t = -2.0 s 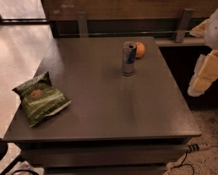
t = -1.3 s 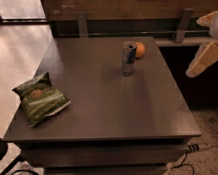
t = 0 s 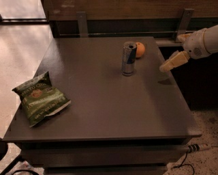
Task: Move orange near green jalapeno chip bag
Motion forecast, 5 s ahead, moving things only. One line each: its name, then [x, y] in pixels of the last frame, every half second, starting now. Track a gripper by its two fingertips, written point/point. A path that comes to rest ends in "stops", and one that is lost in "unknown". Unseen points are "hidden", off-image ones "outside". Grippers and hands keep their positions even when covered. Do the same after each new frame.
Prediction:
robot gripper: [161, 69]/[178, 37] [157, 68]/[175, 38] [153, 66]/[171, 39] [152, 65]/[170, 39] [149, 62]/[167, 37] [146, 60]/[162, 36] [142, 59]/[158, 36] [138, 59]/[153, 36] [135, 58]/[144, 41] [133, 55]/[137, 44] [133, 53]/[137, 42]

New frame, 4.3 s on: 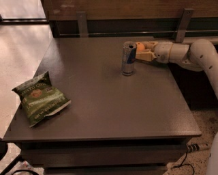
orange: [138, 50] [138, 48] [137, 46] [139, 43] [145, 35] [154, 30] [162, 26] [161, 32] [154, 40] [143, 50] [129, 62]
robot gripper: [134, 55]/[137, 44] [133, 53]/[137, 43] [132, 52]/[137, 42] [134, 48]/[138, 38] [139, 41]/[144, 30] [147, 37]/[153, 24] [154, 35]/[160, 21] [153, 40]/[159, 25] [146, 49]/[152, 33] [136, 59]/[142, 43] [122, 71]/[128, 54]

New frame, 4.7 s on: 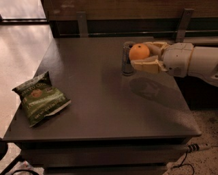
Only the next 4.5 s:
orange: [139, 54] [123, 66] [111, 73] [100, 79] [92, 82] [85, 84] [82, 86] [80, 87] [79, 87] [79, 86]
robot gripper: [133, 63]/[139, 46] [117, 75]/[123, 58] [106, 83]/[110, 65] [96, 89]/[100, 71] [88, 92]/[91, 74] [82, 94]/[84, 76] [78, 96]/[81, 78] [76, 97]/[79, 79] [75, 96]/[78, 78] [74, 95]/[77, 78]

